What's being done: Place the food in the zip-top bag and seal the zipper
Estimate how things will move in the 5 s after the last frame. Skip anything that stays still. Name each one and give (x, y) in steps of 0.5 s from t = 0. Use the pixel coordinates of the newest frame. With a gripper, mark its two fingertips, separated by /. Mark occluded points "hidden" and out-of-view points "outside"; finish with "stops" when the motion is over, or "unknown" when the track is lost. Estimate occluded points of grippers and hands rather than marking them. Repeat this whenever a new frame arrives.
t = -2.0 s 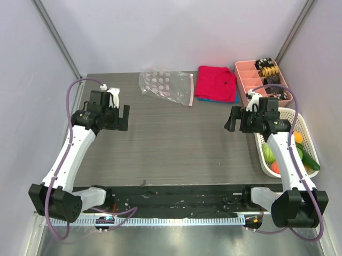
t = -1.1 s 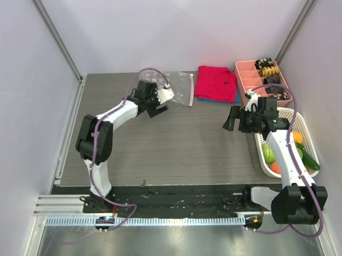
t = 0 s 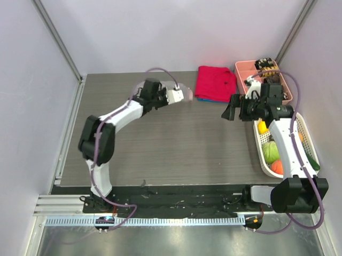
clear zip-top bag: (165, 92) (172, 107) (173, 126) (173, 129) (172, 131) (172, 131) (172, 129) (204, 117) (206, 124) (198, 121) (189, 121)
robot's left gripper: (165, 99)/(165, 99) (161, 103)/(162, 103) (162, 122)/(162, 122) (162, 125)/(162, 125) (162, 125)/(162, 125) (161, 126)/(161, 126) (160, 113)/(164, 120) (140, 94)/(156, 97) (166, 121)/(179, 126) (185, 114)/(194, 117) (185, 109)/(192, 111)
robot's right gripper: (223, 116)/(239, 116) (225, 114)/(240, 107) (221, 128)/(228, 117) (211, 126)/(214, 117) (204, 123)/(207, 117) (200, 123)/(202, 118) (198, 124)/(199, 124) (215, 113)/(215, 113) (207, 122)/(207, 122) (201, 110)/(201, 110) (196, 112)/(196, 113)

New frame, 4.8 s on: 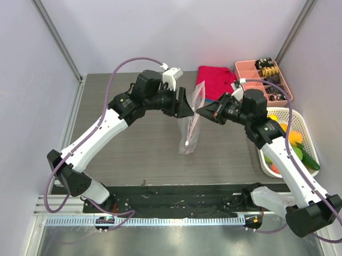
clear zip-top bag: (191, 120) (184, 123) (182, 129) (186, 138) (183, 139) (182, 139) (181, 140) (180, 142) (178, 143) (176, 143) (174, 143)
light green cabbage: (273, 153) (273, 153) (273, 153) (273, 153) (273, 153) (273, 153) (274, 153) (274, 154) (275, 141) (258, 115) (207, 107)
bumpy round green fruit: (294, 154) hidden hidden hidden (292, 155) hidden (295, 156) (295, 156) (290, 156) (283, 156) hidden
robot's left gripper: (185, 110)/(194, 113) (175, 110)/(175, 110) (159, 117)/(159, 118) (175, 124)/(175, 124) (176, 123)/(176, 123) (177, 123)/(177, 123) (176, 124)/(176, 124) (176, 125)/(176, 125) (174, 127)/(174, 127) (172, 127)/(172, 127) (171, 126)/(171, 126)
robot's right gripper: (197, 111)/(197, 111) (197, 115)/(197, 115) (207, 125)/(207, 125) (220, 130)/(228, 129) (237, 128)/(256, 123) (270, 127)/(290, 126) (266, 150)/(285, 148) (264, 152)/(283, 150) (269, 148)/(276, 147) (267, 107)/(274, 106) (203, 107)/(206, 106)

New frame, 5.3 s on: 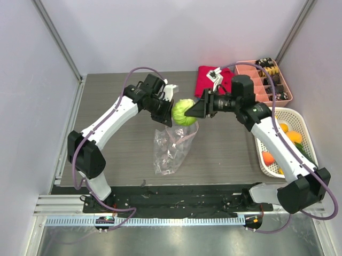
clear zip-top bag: (174, 144) (170, 140) (166, 142) (157, 141) (156, 140) (159, 139) (179, 132) (178, 134) (182, 132) (185, 133) (185, 133)
light green cabbage: (185, 113) (185, 130) (182, 133) (157, 142) (141, 146) (149, 145) (185, 144) (177, 142) stops
robot's left gripper: (172, 126)/(172, 126) (171, 122)/(171, 122) (172, 123)/(172, 123) (171, 123)/(171, 123) (170, 123)/(170, 123) (164, 123)/(164, 123) (157, 119)/(157, 119) (157, 121)/(157, 121) (169, 118)/(169, 118) (175, 122)/(175, 122) (174, 122)/(174, 122)
robot's right gripper: (186, 113)/(190, 111) (185, 133)/(191, 129) (185, 125)/(197, 113) (197, 133)/(209, 131) (184, 126)/(193, 129) (186, 127)/(186, 127) (190, 126)/(190, 126) (201, 127)/(203, 126) (216, 115)/(232, 109) (273, 136)/(292, 132) (278, 153)/(296, 150)

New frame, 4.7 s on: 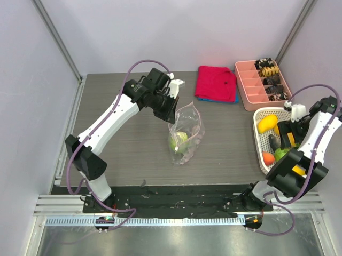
bumpy round green fruit: (283, 156) (282, 156) (286, 146) (267, 116) (201, 107) (190, 123) (191, 125) (188, 141) stops
robot's right gripper: (282, 148)/(300, 145) (276, 155)/(293, 153) (276, 157)/(289, 156) (267, 113)/(280, 108) (195, 110)/(201, 99) (189, 127)/(197, 117) (191, 125)/(203, 110) (244, 123)/(260, 114) (269, 143)/(284, 139) (270, 147)/(284, 143) (265, 148)/(280, 144)

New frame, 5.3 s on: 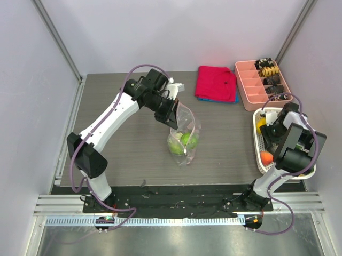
bumpy round green fruit: (189, 141) (189, 141) (189, 141) (189, 141) (189, 141) (189, 141) (189, 143) (187, 147) stops
grey toy fish: (279, 149) (285, 134) (263, 106) (224, 97) (183, 107) (183, 124) (182, 131) (181, 138) (178, 139) stops
orange with green leaf: hidden (291, 135) (286, 139) hidden hidden (284, 148) (284, 148) hidden (283, 147) stops
robot's left gripper: (177, 128)/(177, 128) (177, 128)/(177, 128) (176, 127)/(176, 127) (176, 127)/(176, 127) (177, 127)/(177, 127) (177, 128)/(177, 128) (176, 128)/(176, 128) (174, 122)/(174, 122) (173, 124)/(173, 124) stops
robot's right gripper: (267, 148)/(275, 145) (274, 122)/(284, 119) (261, 102)/(269, 102) (207, 72)/(210, 70) (178, 102)/(182, 95) (179, 123)/(182, 113) (180, 129)/(187, 109) (194, 118)/(207, 101) (247, 121)/(263, 122) (273, 146)/(291, 145) (275, 147)/(293, 144)

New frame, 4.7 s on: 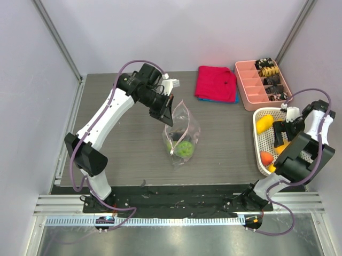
orange with green leaf: (283, 147) (282, 145) (270, 137) (211, 113) (176, 113) (182, 117) (186, 125) (190, 130) stops
robot's right gripper: (275, 147)/(293, 144) (271, 150)/(288, 146) (272, 134)/(287, 131) (200, 103)/(209, 93) (167, 124)/(174, 111) (178, 127)/(188, 112) (180, 116)/(193, 99) (230, 111)/(248, 102) (281, 144)/(296, 143) (287, 152)/(300, 151) (281, 152)/(289, 152)

